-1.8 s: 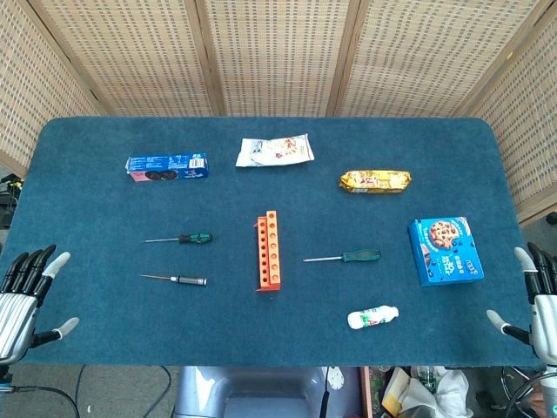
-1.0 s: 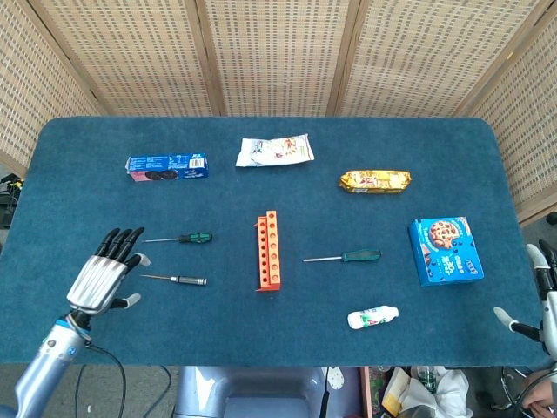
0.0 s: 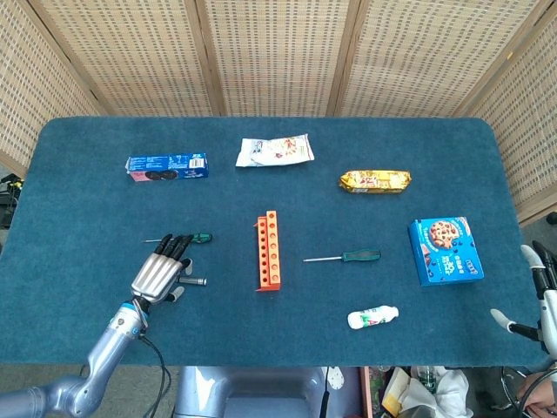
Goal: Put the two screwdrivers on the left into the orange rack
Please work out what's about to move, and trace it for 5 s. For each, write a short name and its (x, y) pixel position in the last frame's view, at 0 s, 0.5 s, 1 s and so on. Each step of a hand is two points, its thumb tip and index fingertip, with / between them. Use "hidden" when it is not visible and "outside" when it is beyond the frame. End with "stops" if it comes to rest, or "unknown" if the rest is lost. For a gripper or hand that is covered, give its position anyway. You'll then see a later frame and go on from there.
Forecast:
silver and black screwdriver: (178, 280) (178, 280) (178, 280) (179, 275) (181, 266) (194, 254) (229, 253) (261, 252) (274, 253) (276, 255) (277, 256)
left robot hand: (183, 288)/(189, 273) (191, 288)/(197, 274) (195, 286)/(199, 275) (197, 281)/(201, 270) (200, 272)/(202, 261) (211, 261)/(214, 249) (240, 262)/(244, 249) (268, 262)/(271, 248) (278, 262)/(281, 248) stops

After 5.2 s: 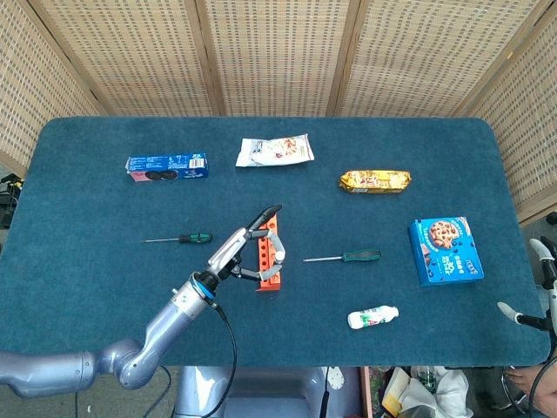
silver and black screwdriver: (278, 257) (278, 262) (278, 265) (279, 267) (280, 267) (278, 268) (275, 272) (273, 276) (273, 276) (274, 275) (279, 271)
left robot hand: (281, 266)/(283, 253) (282, 270)/(284, 258) (281, 273)/(283, 260) (283, 275)/(285, 264) (284, 275)/(286, 264) (282, 276)/(289, 259) (279, 289)/(284, 225) (270, 289)/(279, 219) (260, 292)/(282, 225) (269, 291)/(299, 232) (280, 280)/(306, 219)

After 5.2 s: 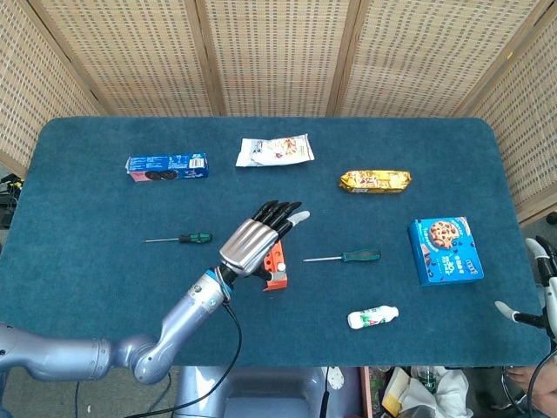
green and black screwdriver: (183, 239) (183, 239) (183, 239) (183, 239) (183, 239) (183, 239) (183, 239) (183, 238) (185, 232) (193, 227) (216, 224)
left robot hand: (285, 275)/(309, 213) (259, 263)/(279, 203) (187, 237)/(192, 207) (186, 245)/(189, 221) (196, 245)/(198, 226) (200, 246)/(201, 228) (202, 245)/(203, 230) (202, 243)/(203, 230) (204, 236)/(205, 223) (212, 231)/(215, 217) (231, 229)/(235, 213)

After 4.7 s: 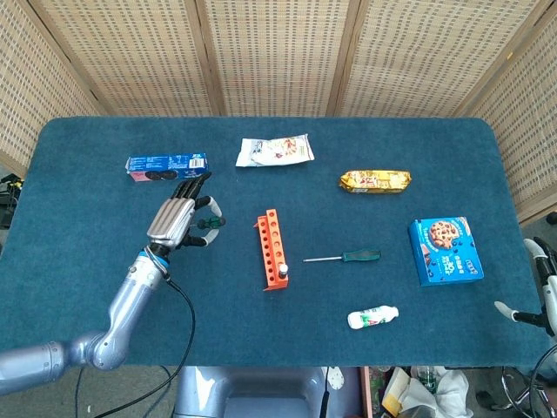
green and black screwdriver: (198, 226) (228, 223) (264, 224) (279, 227) (284, 232) (283, 231) (282, 233) (281, 240) (280, 245) (278, 248) (278, 250)
left robot hand: (217, 230)/(220, 215) (241, 228)/(244, 211) (270, 229)/(274, 212) (284, 234)/(287, 218) (289, 238)/(293, 221) (288, 236)/(292, 220) (287, 239)/(291, 223) (286, 246)/(289, 231) (284, 251)/(288, 235) (282, 254)/(285, 239) (278, 256)/(275, 201)

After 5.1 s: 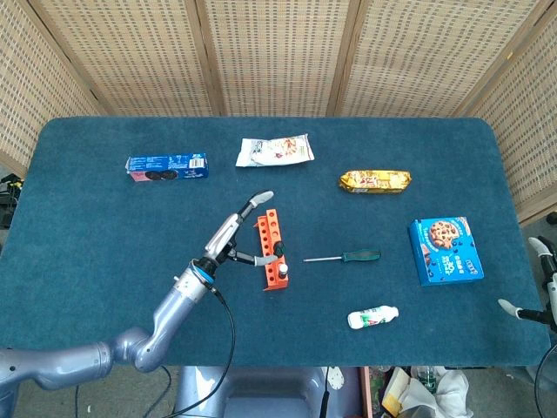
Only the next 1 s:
left robot hand: (277, 257)/(272, 193) (214, 234)/(207, 162) (67, 271)/(41, 204)

